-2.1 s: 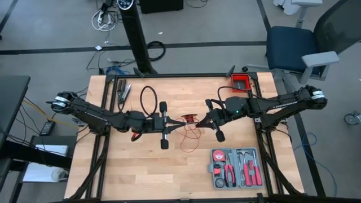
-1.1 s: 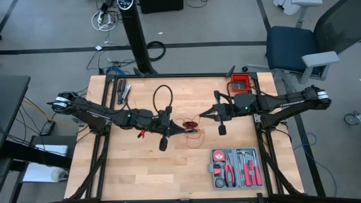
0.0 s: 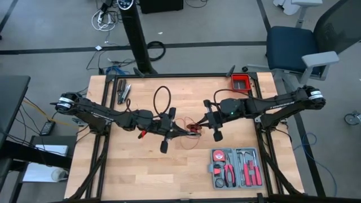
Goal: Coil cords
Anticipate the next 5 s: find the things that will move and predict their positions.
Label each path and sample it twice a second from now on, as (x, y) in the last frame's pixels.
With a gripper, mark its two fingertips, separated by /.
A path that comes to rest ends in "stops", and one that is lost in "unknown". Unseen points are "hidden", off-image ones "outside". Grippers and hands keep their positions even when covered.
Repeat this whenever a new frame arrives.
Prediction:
small black spool: (193, 130) (194, 129) (193, 127) (193, 131) (193, 136) (193, 129) (193, 117) (192, 114) (189, 117) (187, 127) (189, 143)
thin red cord: (190, 131) (193, 133) (197, 128) (195, 122) (192, 125) (190, 128) (193, 128) (198, 125) (201, 122) (200, 120) (195, 122)
robot's left gripper: (189, 134)/(189, 134) (189, 133)/(189, 133) (189, 131)/(189, 131) (188, 134)/(188, 135) (186, 141)/(186, 141) (187, 135)/(187, 135) (189, 120)/(189, 120) (189, 118)/(189, 118) (186, 122)/(186, 122) (184, 129)/(184, 129) (184, 149)/(184, 149)
robot's right gripper: (195, 125)/(195, 125) (209, 133)/(209, 133) (217, 124)/(217, 124) (203, 107)/(203, 107) (192, 108)/(192, 107) (198, 117)/(198, 116) (212, 121)/(212, 121) (224, 114)/(224, 114) (227, 106)/(227, 106) (225, 95)/(225, 95) (205, 97)/(205, 97)

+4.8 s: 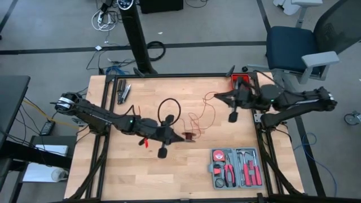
small black spool: (188, 137) (190, 152) (190, 152) (190, 152) (190, 149) (191, 129) (191, 119) (190, 115) (191, 118) (191, 120) (192, 140)
thin red cord: (199, 118) (189, 126) (189, 127) (189, 127) (190, 129) (191, 128) (193, 127) (198, 124) (199, 123) (194, 124) (191, 127)
robot's left gripper: (184, 141)/(184, 141) (183, 154)/(182, 154) (183, 154)/(183, 154) (183, 153)/(183, 154) (182, 151)/(182, 151) (186, 134)/(186, 134) (187, 122)/(187, 123) (187, 120)/(187, 120) (187, 123)/(188, 123) (187, 125)/(187, 125) (186, 144)/(186, 144)
robot's right gripper: (214, 95)/(214, 95) (195, 104)/(195, 104) (193, 106)/(193, 106) (193, 106)/(193, 106) (194, 109)/(194, 108) (206, 119)/(206, 119) (213, 125)/(213, 124) (223, 120)/(223, 120) (221, 109)/(221, 109) (206, 111)/(206, 110) (202, 103)/(202, 102)

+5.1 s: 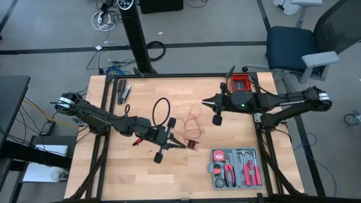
small black spool: (192, 145) (193, 137) (195, 129) (194, 129) (194, 128) (194, 127) (195, 127) (193, 135) (192, 143) (191, 145) (192, 127)
robot's left gripper: (185, 147)/(185, 147) (188, 138)/(188, 138) (189, 133)/(189, 133) (188, 134)/(188, 135) (189, 131)/(189, 132) (189, 130)/(189, 130) (189, 131)/(189, 131) (189, 134)/(189, 134) (184, 149)/(184, 149) (185, 147)/(185, 148) (188, 128)/(188, 128)
robot's right gripper: (202, 103)/(203, 100) (221, 103)/(223, 98) (214, 117)/(213, 111) (200, 131)/(199, 125) (199, 137)/(197, 131) (198, 138)/(196, 133) (199, 137)/(199, 137) (211, 139)/(211, 139) (198, 116)/(198, 116) (191, 130)/(191, 130) (206, 142)/(206, 142)

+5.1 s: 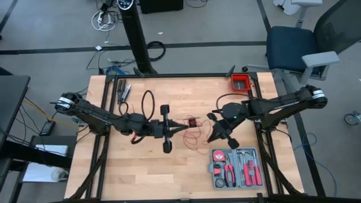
small black spool: (192, 123) (192, 125) (192, 139) (191, 140) (191, 136) (190, 129) (188, 147) (184, 158) (181, 161) (185, 153) (189, 141)
robot's left gripper: (188, 127)/(188, 127) (188, 127)/(188, 127) (186, 145)/(186, 145) (184, 148)/(184, 148) (189, 126)/(189, 126) (186, 128)/(186, 128) (183, 150)/(183, 150) (177, 161)/(177, 161) (174, 161)/(174, 161) (177, 155)/(177, 155) (187, 143)/(187, 143)
robot's right gripper: (208, 142)/(208, 142) (217, 129)/(217, 129) (202, 113)/(202, 113) (193, 120)/(193, 120) (211, 135)/(211, 135) (228, 139)/(228, 139) (214, 118)/(214, 118) (198, 112)/(198, 112) (192, 120)/(192, 120) (205, 120)/(205, 120) (217, 132)/(217, 132)

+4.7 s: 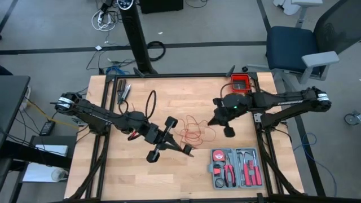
small black spool: (187, 149) (190, 136) (191, 131) (191, 136) (191, 139) (190, 144) (189, 149) (188, 146) (186, 145) (184, 146) (187, 141)
robot's left gripper: (181, 150)/(181, 150) (187, 136)/(187, 137) (187, 136)/(187, 136) (187, 140)/(187, 140) (186, 142)/(186, 142) (185, 147)/(185, 147) (183, 152)/(183, 152) (182, 147)/(182, 148) (180, 147)/(180, 148) (179, 148)/(179, 149) (183, 144)/(183, 144)
robot's right gripper: (208, 125)/(208, 125) (225, 135)/(225, 135) (229, 129)/(229, 129) (208, 136)/(208, 136) (215, 145)/(215, 145) (198, 126)/(198, 126) (188, 128)/(188, 128) (195, 136)/(195, 136) (198, 129)/(198, 129) (205, 126)/(205, 126) (220, 121)/(220, 121)

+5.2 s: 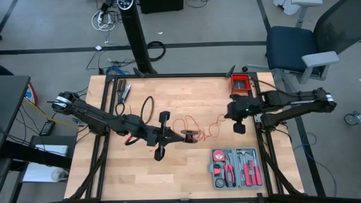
small black spool: (190, 136) (186, 126) (184, 128) (184, 130) (186, 128) (187, 126) (187, 126) (187, 126) (187, 126) (188, 124) (193, 121)
robot's left gripper: (184, 139)/(184, 139) (181, 127)/(181, 127) (180, 132)/(180, 132) (180, 134)/(180, 134) (182, 129)/(182, 129) (182, 130)/(182, 130) (183, 130)/(183, 130) (183, 130)/(183, 130) (183, 130)/(183, 131) (182, 124)/(183, 129) (181, 121)/(182, 126)
robot's right gripper: (225, 117)/(225, 117) (233, 104)/(234, 103) (242, 99)/(243, 98) (219, 110)/(220, 108) (201, 115)/(201, 114) (194, 123)/(194, 121) (193, 123)/(193, 121) (190, 123)/(189, 120) (190, 122)/(190, 122) (190, 121)/(190, 121) (199, 114)/(199, 114)

